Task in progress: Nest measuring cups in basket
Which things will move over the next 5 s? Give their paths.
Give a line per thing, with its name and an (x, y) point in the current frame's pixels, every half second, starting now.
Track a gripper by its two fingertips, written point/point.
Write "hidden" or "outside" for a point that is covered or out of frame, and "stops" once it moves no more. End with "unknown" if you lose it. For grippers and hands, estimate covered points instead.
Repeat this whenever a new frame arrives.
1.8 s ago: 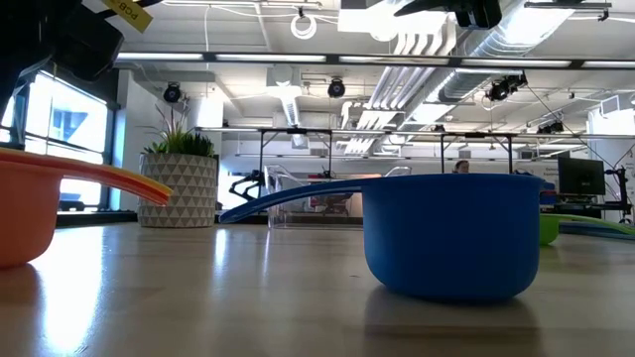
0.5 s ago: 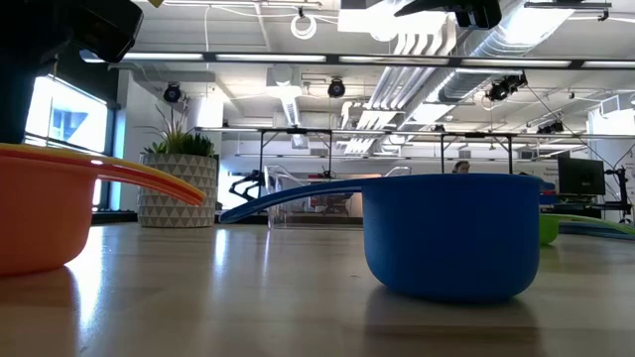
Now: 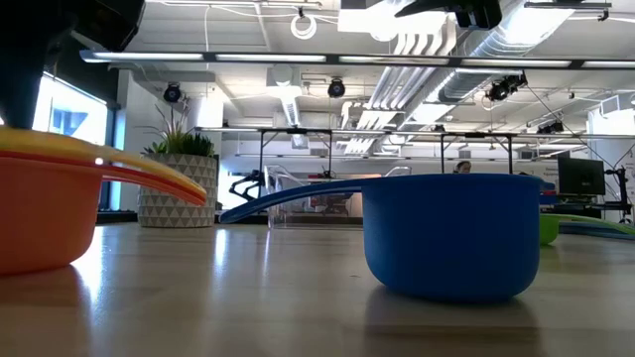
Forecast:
yellow measuring cup: (41, 168) (40, 137) (54, 165) (68, 194) (82, 222) stops
robot's left gripper: (22, 127)/(22, 127) (34, 97)/(34, 97) (68, 96)/(68, 96) (64, 108)/(64, 108) (70, 118)/(70, 118) (96, 119)/(96, 119) (7, 96)/(7, 96) outside outside (172, 46)/(172, 46) (134, 66)/(134, 66)
robot's right gripper: outside/(395, 16) outside/(394, 16) outside/(393, 16) outside/(393, 16) outside/(418, 16) (414, 21)/(468, 81) (412, 79)/(469, 134) (386, 99)/(431, 147) (354, 102)/(391, 148) (327, 129)/(361, 161) (318, 129)/(349, 159)

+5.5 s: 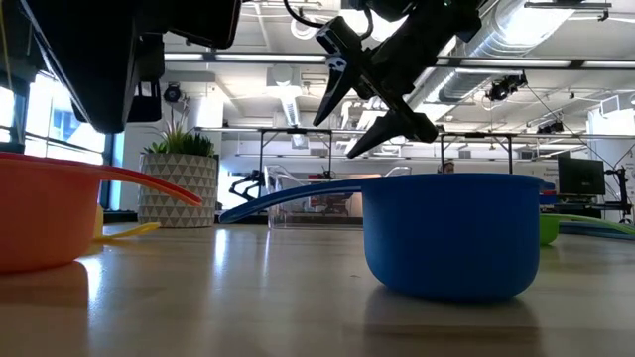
robot's left gripper: (117, 131)/(117, 131) (127, 162)/(127, 162) (136, 197)/(136, 197) (159, 214)/(159, 214) (120, 217)/(120, 217) (124, 152)/(124, 152) (140, 49)/(140, 49) (133, 12)/(133, 12) (144, 6)/(144, 6) stops
robot's right gripper: (315, 128)/(347, 158) (314, 126)/(346, 157) (312, 124)/(343, 155) (312, 125)/(343, 155) (312, 125)/(343, 155) (312, 108)/(342, 141) (353, 25)/(368, 85) outside/(385, 59) (399, 87)/(375, 127) (422, 179)/(387, 202) (410, 210)/(395, 219)

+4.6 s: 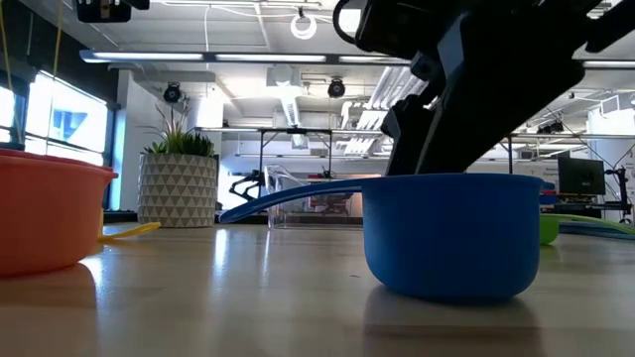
orange measuring cup: (32, 214) (32, 214) (32, 214) (32, 214) (32, 214) (32, 214) (42, 215) (49, 216) stops
red measuring cup: (32, 198) (32, 198) (32, 198) (32, 198) (32, 198) (32, 198) (42, 200) (49, 200) stops
dark blue measuring cup: (443, 232) (443, 232) (361, 189) (233, 69) (77, 0) (25, 101) (43, 143) (48, 162) (48, 172) (49, 183) (49, 185)
robot's left gripper: (144, 7)/(144, 7) (144, 8)/(144, 8) (137, 3)/(137, 3) outside outside outside outside outside outside (92, 18)/(92, 18) (89, 12)/(89, 12)
robot's right gripper: (426, 196)/(390, 214) (408, 213)/(399, 219) (396, 208)/(396, 209) (259, 43)/(260, 44) outside (84, 102)/(85, 102) (112, 142)/(113, 142) (108, 140)/(124, 149) (89, 99)/(120, 121) (118, 103)/(141, 122) (160, 114)/(173, 131)

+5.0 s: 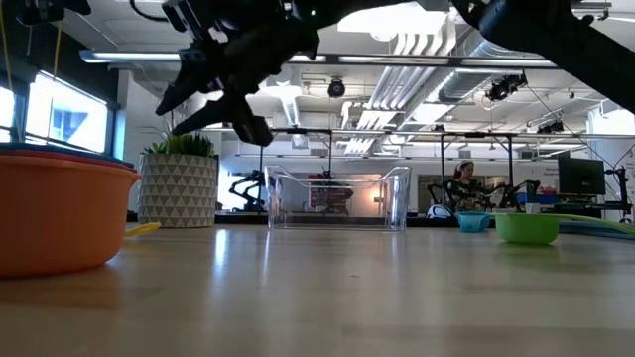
yellow measuring cup: (82, 222) (82, 222) (82, 222) (82, 222) (82, 222) (82, 222) (82, 222) (99, 219) (118, 209) (124, 203) (122, 200)
robot's right gripper: (160, 114)/(173, 131) (148, 130)/(160, 149) (143, 187)/(170, 211) (140, 199)/(170, 220) (127, 211)/(157, 234) (131, 225)/(151, 240) (134, 240)/(135, 241) (136, 228)/(136, 229) (169, 204)/(169, 204) (184, 189)/(184, 189) (189, 176)/(189, 176)

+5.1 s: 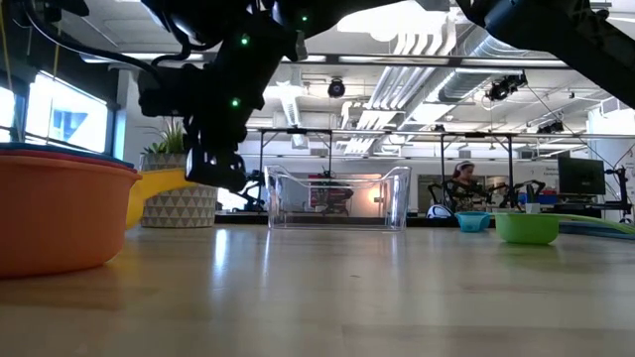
yellow measuring cup: (121, 200) (118, 200) (119, 203) (121, 204) (130, 217) stops
robot's left gripper: (87, 13)/(87, 13) (85, 13)/(85, 13) (85, 13)/(85, 13) (85, 13)/(85, 13) (85, 13)/(85, 13) (85, 19)/(85, 19) (85, 78)/(85, 78) (81, 108)/(87, 100) (95, 142)/(107, 131) (96, 179)/(110, 173) (106, 204)/(120, 200)
robot's right gripper: (188, 178)/(188, 178) (185, 184)/(185, 180) (193, 196)/(193, 192) (194, 194)/(194, 190) (209, 198)/(210, 186) (228, 112)/(239, 111) (247, 29)/(262, 39) (284, 11)/(296, 19) (331, 5)/(339, 11) stops

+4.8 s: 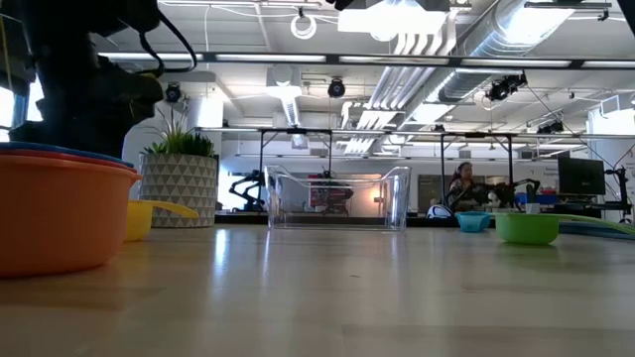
yellow measuring cup: (126, 219) (136, 219) (148, 215) (152, 152) (56, 85) (3, 88) (0, 94) (2, 65) (6, 39) stops
robot's left gripper: (101, 194)/(115, 189) (106, 213)/(119, 210) (122, 210)/(123, 209) (134, 161)/(135, 161) (24, 83)/(25, 82) outside outside outside outside outside outside
robot's right gripper: (330, 3)/(338, 9) (331, 3)/(339, 10) (333, 4)/(340, 11) (350, 20)/(355, 24) (352, 20)/(355, 24) (346, 4)/(349, 14) outside outside outside (79, 31)/(106, 67) (73, 112)/(105, 145)

